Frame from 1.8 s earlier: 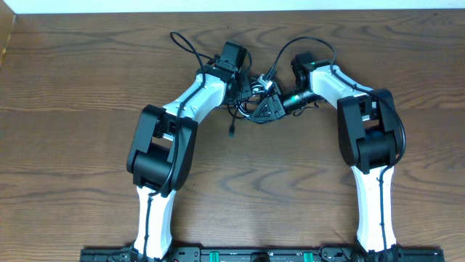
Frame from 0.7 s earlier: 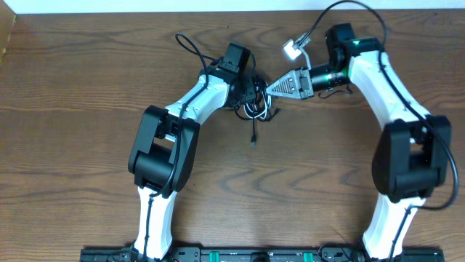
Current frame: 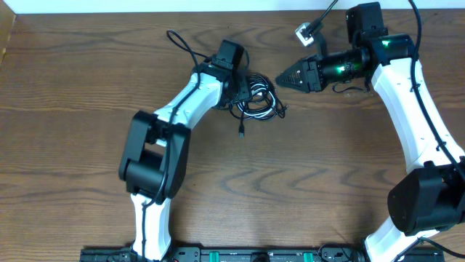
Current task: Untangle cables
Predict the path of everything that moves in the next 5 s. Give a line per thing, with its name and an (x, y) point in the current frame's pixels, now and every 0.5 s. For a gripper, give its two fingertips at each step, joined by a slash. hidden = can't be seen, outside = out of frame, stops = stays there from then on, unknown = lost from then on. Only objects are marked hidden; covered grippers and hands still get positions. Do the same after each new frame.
black cable: (259, 100) (259, 100) (259, 100) (259, 100) (256, 99) (250, 98) (252, 97) (255, 99) (267, 98) (269, 92) (266, 89)
white cable: (258, 100) (258, 100) (258, 100) (258, 100) (255, 102) (253, 103) (254, 103) (258, 106) (269, 105) (267, 98) (264, 96)
robot's left gripper: (231, 97)/(249, 93) (228, 104)/(247, 100) (258, 107)/(276, 101) (272, 115)/(278, 114) (267, 114)/(268, 114) (264, 98)/(265, 98) (273, 92)/(274, 91) (275, 92)/(276, 92) (287, 78)/(288, 77) (275, 64)/(275, 64) (280, 70)/(281, 70)
robot's right gripper: (278, 81)/(283, 78) (279, 96)/(295, 92) (316, 103)/(333, 106) (315, 103)/(334, 106) (309, 102)/(331, 106) (307, 100)/(327, 105) (297, 98)/(327, 106) (299, 98)/(324, 107) (300, 97)/(326, 111) (292, 89)/(313, 104) (302, 78)/(314, 98)

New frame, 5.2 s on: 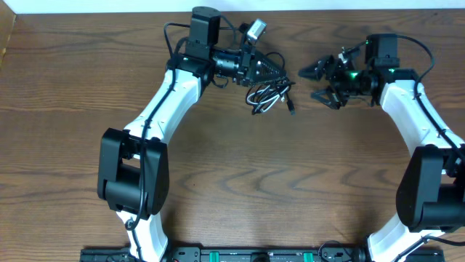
black cable: (270, 88) (273, 94) (276, 97) (278, 98) (283, 101) (295, 104) (299, 105) (294, 100) (284, 96) (275, 100) (276, 108)
white cable: (269, 97) (269, 104) (271, 108) (274, 110) (280, 110) (296, 111) (309, 111) (314, 110) (316, 108) (318, 107) (314, 112)
robot's left gripper: (286, 74)/(286, 74) (293, 82)/(293, 82) (293, 84)/(293, 84) (292, 87)/(292, 87) (293, 88)/(293, 88) (290, 92)/(290, 92) (270, 85)/(270, 84) (246, 64)/(247, 63) (213, 52)/(214, 52) (167, 70)/(167, 69) (190, 87)/(196, 84)
robot's right gripper: (299, 72)/(310, 93) (285, 77)/(293, 91) (281, 77)/(290, 92) (283, 84)/(291, 99) (286, 94)/(286, 94) (315, 100)/(315, 100) (331, 101)/(331, 101) (338, 105)/(338, 105) (343, 105)/(343, 105) (346, 104)/(346, 104) (322, 95)/(338, 102)

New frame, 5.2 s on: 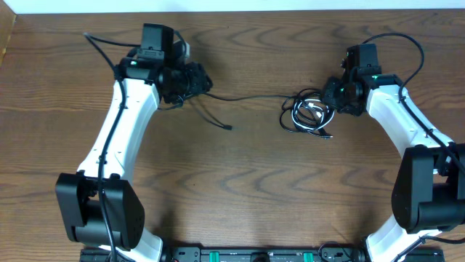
black cable: (278, 111) (272, 114) (267, 114) (267, 114) (267, 114) (268, 114) (269, 114) (268, 114) stops
robot's left gripper: (194, 89)/(212, 83) (227, 100)/(246, 99) (262, 108)/(279, 113) (272, 107)/(287, 114) (279, 108)/(293, 115) (283, 108)/(292, 112) (286, 111)/(287, 112) (283, 106)/(292, 110) (282, 104)/(289, 108) (282, 103)/(284, 104) (281, 106)/(282, 107)
robot's right gripper: (322, 96)/(333, 100) (324, 99)/(332, 102) (314, 98)/(323, 101) (314, 94)/(323, 98) (313, 95)/(321, 98) (311, 92)/(320, 96) (302, 91)/(309, 97) (300, 93)/(305, 98) (295, 91)/(303, 102) (295, 91)/(300, 104) (295, 99)/(299, 110)

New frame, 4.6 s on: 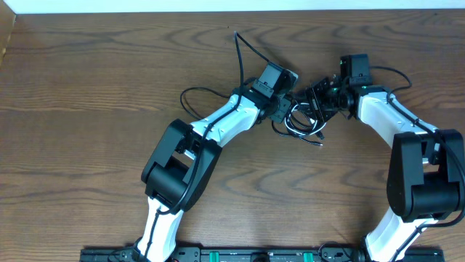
black cable: (265, 114) (265, 112) (263, 112) (262, 111) (262, 110) (264, 107) (271, 106) (273, 103) (272, 103) (273, 101) (274, 100)
white cable: (305, 119) (305, 117) (303, 115) (301, 114) (300, 114) (301, 114) (301, 115) (297, 115) (294, 114) (296, 112) (298, 109)
robot's left gripper: (281, 104)/(282, 104) (281, 107)/(282, 108) (278, 106)/(279, 107) (276, 105)/(277, 105) (276, 105)/(277, 106) (275, 107)/(276, 108) (275, 108)/(276, 109) (263, 107)/(264, 107) (263, 107)/(264, 107) (264, 108)/(265, 108) (269, 111)/(270, 111)
robot's right gripper: (295, 94)/(299, 107) (293, 96)/(296, 108) (289, 92)/(292, 104) (287, 92)/(290, 103) (286, 100)/(287, 102) (289, 105)/(289, 105) (306, 105)/(306, 105) (334, 99)/(335, 100) (295, 102)/(300, 108) (285, 96)/(292, 108) (282, 94)/(287, 105)

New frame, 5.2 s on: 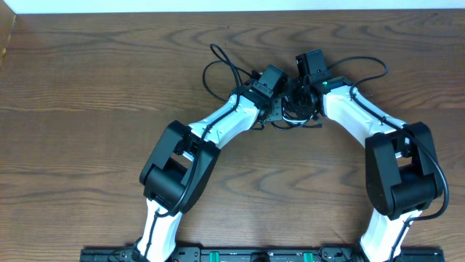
black cable: (275, 100) (280, 104) (289, 111) (289, 111) (292, 114) (297, 118) (290, 117) (288, 117) (281, 117) stops
white cable: (299, 108) (296, 111) (296, 116) (296, 117) (298, 118) (303, 119) (294, 117) (291, 116) stops
robot's left gripper: (269, 111)/(270, 111) (260, 109)/(261, 109) (259, 109)/(260, 109) (259, 109)/(260, 109) (258, 109)/(259, 109) (265, 110)/(266, 110) (257, 109)/(258, 109) stops
robot's right gripper: (284, 100)/(284, 100) (307, 94)/(307, 94) (345, 94)/(346, 97) (296, 93)/(306, 110) (278, 114)/(278, 114) (337, 107)/(337, 107) (404, 116)/(404, 116) (344, 96)/(352, 115) (289, 98)/(298, 106) (276, 101)/(285, 108) (272, 98)/(274, 100)

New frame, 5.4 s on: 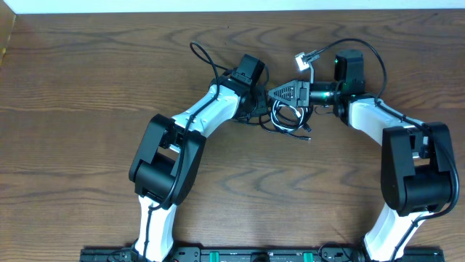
black cable: (280, 115) (279, 114) (276, 107) (272, 106) (258, 109) (244, 112) (231, 116) (223, 120) (220, 124) (228, 127) (234, 132)
white cable: (290, 116) (289, 114) (281, 110) (268, 118) (254, 116) (240, 115) (228, 115) (221, 119) (220, 123) (228, 127) (236, 130)
robot's left gripper: (259, 109)/(260, 109) (259, 109)/(260, 109) (257, 109)/(258, 108) (246, 96)/(247, 96) (204, 74)/(205, 74) (213, 78)/(215, 78) (235, 104)/(236, 104) (220, 111)/(221, 111) (223, 117)/(224, 117) (245, 124)/(246, 124) (248, 125)/(249, 125)
robot's right gripper: (269, 92)/(271, 92) (265, 87)/(265, 87) (282, 77)/(282, 77) (326, 62)/(326, 62) (388, 53)/(388, 53) (368, 56)/(365, 58) (323, 66)/(319, 74) (278, 89)/(283, 97) (262, 93)/(274, 97) (257, 101)/(265, 103) (253, 106)/(256, 108)

